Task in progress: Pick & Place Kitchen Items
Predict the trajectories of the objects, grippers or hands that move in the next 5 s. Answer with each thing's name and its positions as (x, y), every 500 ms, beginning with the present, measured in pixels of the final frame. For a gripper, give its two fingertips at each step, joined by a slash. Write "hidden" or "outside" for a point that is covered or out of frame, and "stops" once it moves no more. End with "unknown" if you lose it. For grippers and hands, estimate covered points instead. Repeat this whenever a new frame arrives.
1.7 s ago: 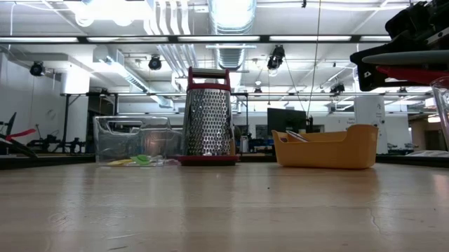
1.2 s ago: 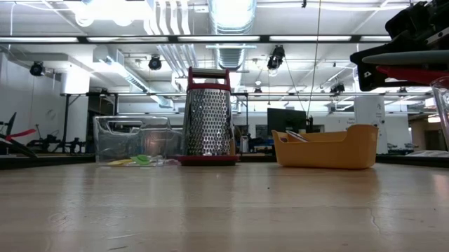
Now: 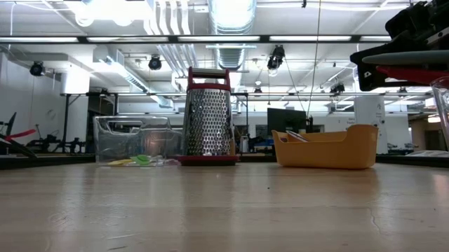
blue knife: hidden hidden hidden hidden hidden hidden (92, 52) (203, 62) (247, 42) (250, 24) (262, 24)
red-handled utensil: (18, 135) (18, 135) (18, 135) (18, 135) (18, 135) (18, 137) (16, 138) (14, 138) (11, 138) (10, 137) (8, 137)
robot's left gripper: outside outside outside outside outside outside (165, 55)/(164, 57) (254, 76)/(253, 77) outside outside outside
robot's right gripper: (351, 57)/(351, 57) (351, 58)/(351, 58) (351, 58)/(351, 58) (351, 58)/(351, 58) (351, 58)/(351, 58) (351, 57)/(351, 57) (351, 58)/(351, 58) (351, 58)/(351, 58) (351, 53)/(351, 53) (353, 18)/(353, 18) (336, 34)/(336, 34)

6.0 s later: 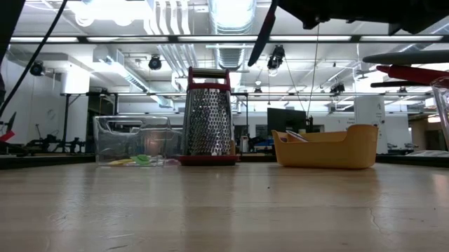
blue knife: (268, 22) (269, 29) (277, 38) (289, 36) (298, 52) (311, 76) (321, 111) (321, 130) (315, 141) stops
robot's left gripper: outside outside outside outside outside (269, 1)/outside (250, 22)/(247, 6) (237, 29)/(233, 13) (231, 22)/(231, 21) (205, 24)/(204, 24) (179, 27)/(179, 26)
robot's right gripper: outside outside (274, 6)/(274, 6) (285, 4)/(285, 4) (288, 35)/(288, 35) (300, 67)/(300, 67) (311, 111)/(311, 111) (316, 132)/(318, 132) (313, 115)/(318, 116) (300, 44)/(300, 45) (337, 26)/(337, 26)

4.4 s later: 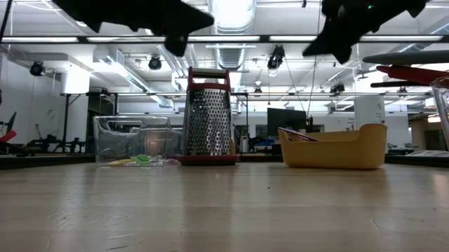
robot's left gripper: (211, 18)/(211, 17) (186, 26)/(186, 26) (161, 37)/(160, 37) (140, 50)/(139, 50) (129, 58)/(128, 58) (124, 52)/(123, 52) stops
robot's right gripper: (303, 60)/(303, 60) (328, 29)/(328, 29) (360, 23)/(360, 23) (366, 34)/(366, 34) (369, 33)/(369, 33) (373, 33)/(373, 33) stops

